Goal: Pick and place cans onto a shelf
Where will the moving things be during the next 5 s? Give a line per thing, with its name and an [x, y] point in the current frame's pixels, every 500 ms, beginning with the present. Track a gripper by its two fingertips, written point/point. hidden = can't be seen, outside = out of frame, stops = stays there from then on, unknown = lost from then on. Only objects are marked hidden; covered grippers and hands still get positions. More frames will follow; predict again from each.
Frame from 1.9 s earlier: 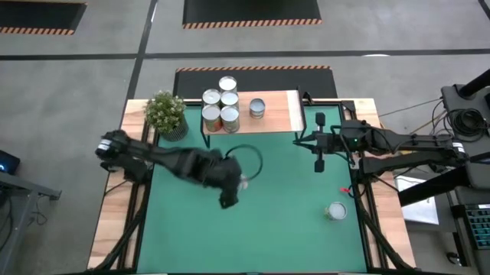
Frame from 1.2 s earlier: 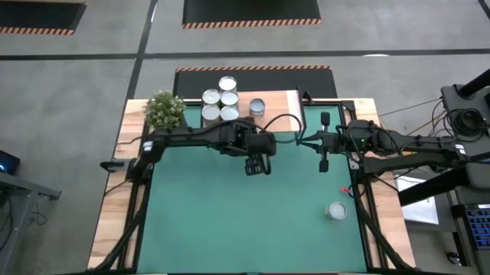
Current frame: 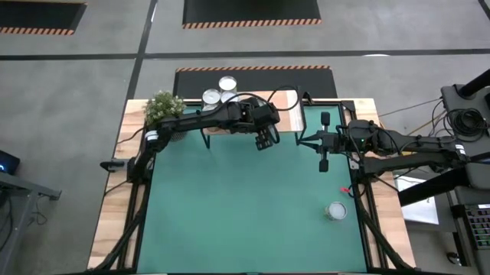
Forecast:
robot's left gripper: [262, 116]/[267, 130] [261, 112]/[268, 127] [262, 106]/[269, 122] [263, 108]/[266, 115] [260, 115]/[261, 116] [258, 116]/[258, 116] [260, 113]/[260, 113] [270, 135]/[270, 135] [258, 142]/[258, 142] [237, 139]/[237, 139] [234, 140]/[234, 140]
robot's right gripper: [297, 142]/[297, 142] [297, 142]/[297, 142] [297, 141]/[297, 141] [297, 141]/[297, 141] [297, 142]/[297, 141] [297, 142]/[297, 141] [297, 142]/[297, 142] [297, 142]/[297, 142] [296, 141]/[296, 141] [307, 172]/[307, 172] [338, 196]/[338, 196]

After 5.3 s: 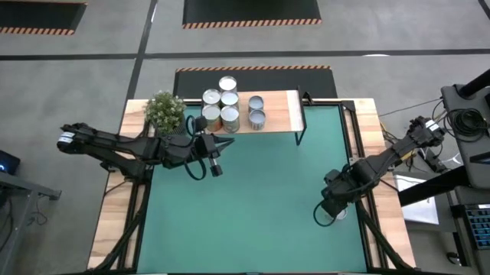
can with green label: [335, 212] [335, 212] [335, 212] hidden [332, 211] [314, 179] [297, 146] [280, 114] [282, 115] [284, 115] hidden
robot's right gripper: [339, 207]/[343, 203] [335, 214]/[349, 202] [331, 215]/[344, 202] [329, 221]/[341, 208] [329, 218]/[338, 207] [291, 190]/[297, 177] [278, 138]/[282, 124] [284, 117]/[290, 104] [287, 121]/[293, 107] [286, 118]/[291, 102] [289, 111]/[290, 109]

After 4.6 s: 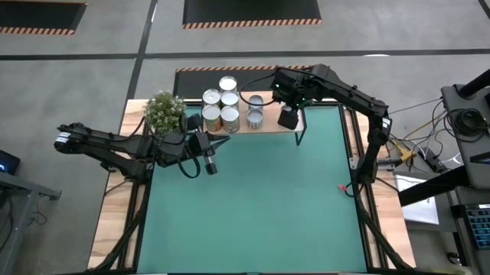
robot's left gripper: [229, 137]/[229, 137] [229, 137]/[229, 137] [229, 137]/[229, 137] [229, 137]/[229, 137] [230, 137]/[230, 137] [230, 137]/[230, 137] [230, 137]/[230, 137] [230, 137]/[230, 137] [229, 138]/[229, 138] [219, 173]/[219, 173] [204, 178]/[204, 178]
robot's right gripper: [286, 116]/[291, 102] [288, 111]/[288, 110] [284, 115]/[284, 115] [281, 114]/[281, 114] [277, 109]/[278, 108] [253, 115]/[253, 115] [252, 120]/[252, 120] [254, 121]/[254, 121] [257, 120]/[257, 120] [257, 151]/[257, 151] [275, 166]/[275, 166]

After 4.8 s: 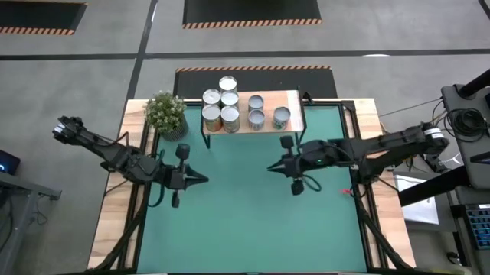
robot's left gripper: [209, 181]/[209, 181] [193, 170]/[193, 170] [180, 162]/[180, 162] [173, 155]/[173, 155] [171, 153]/[171, 153] [172, 153]/[172, 153] [183, 169]/[183, 169] [185, 171]/[185, 171] [188, 174]/[188, 174] stops
robot's right gripper: [266, 168]/[266, 168] [288, 161]/[288, 161] [303, 157]/[303, 157] [309, 151]/[309, 151] [320, 149]/[320, 149] [317, 148]/[317, 148] [314, 150]/[314, 150] stops

